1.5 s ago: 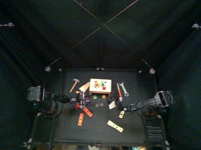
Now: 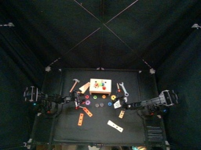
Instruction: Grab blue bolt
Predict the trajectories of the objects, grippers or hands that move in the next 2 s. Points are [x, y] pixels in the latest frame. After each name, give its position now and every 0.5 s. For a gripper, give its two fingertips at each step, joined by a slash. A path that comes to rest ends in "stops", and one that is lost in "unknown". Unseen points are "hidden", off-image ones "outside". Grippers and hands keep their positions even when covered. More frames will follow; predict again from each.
right gripper: [113, 97]/[119, 92] [110, 98]/[116, 93] [107, 98]/[112, 94] [104, 99]/[110, 94] [103, 100]/[108, 95]

